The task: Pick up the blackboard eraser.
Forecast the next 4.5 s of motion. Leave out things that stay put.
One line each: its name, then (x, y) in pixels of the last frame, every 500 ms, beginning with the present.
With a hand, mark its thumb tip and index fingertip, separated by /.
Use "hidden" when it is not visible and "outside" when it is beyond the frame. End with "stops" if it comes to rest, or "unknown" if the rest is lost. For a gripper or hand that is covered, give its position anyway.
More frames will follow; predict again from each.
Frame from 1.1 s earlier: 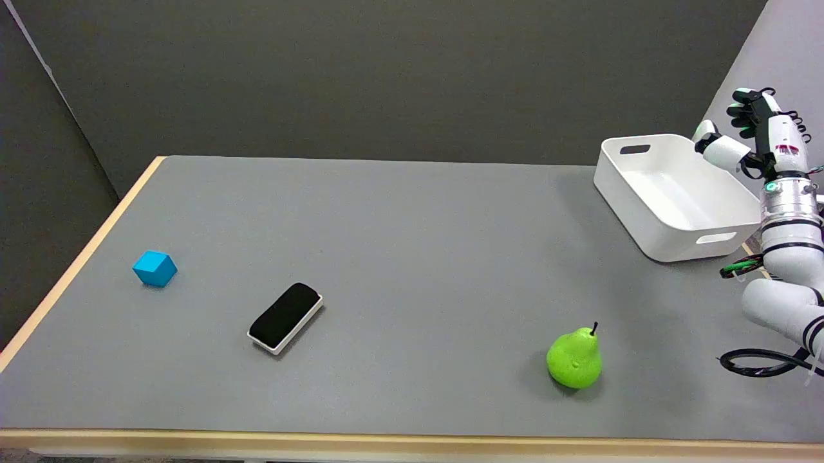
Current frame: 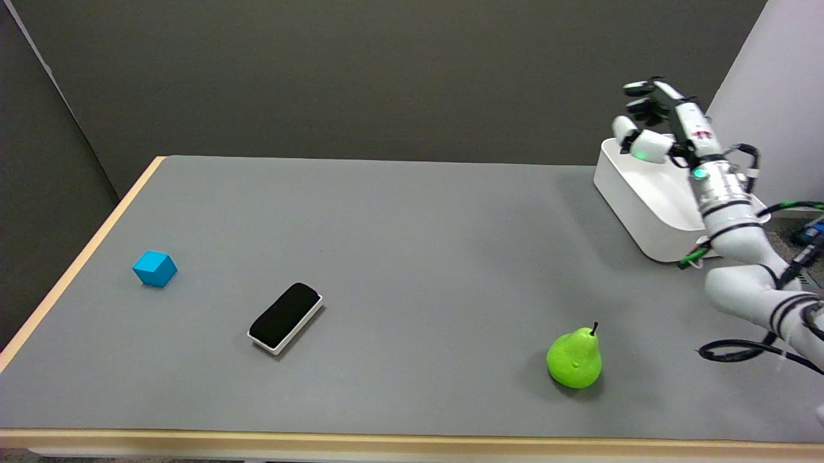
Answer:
white five-fingered robot hand: (619, 121)/(627, 89) (520, 162)/(504, 114) (422, 204)/(381, 139) (339, 243)/(278, 168) (324, 277)/(260, 209) (308, 311)/(242, 250) (296, 338)/(229, 284) (294, 339)/(234, 291) (298, 330)/(255, 296) (303, 328)/(276, 278)

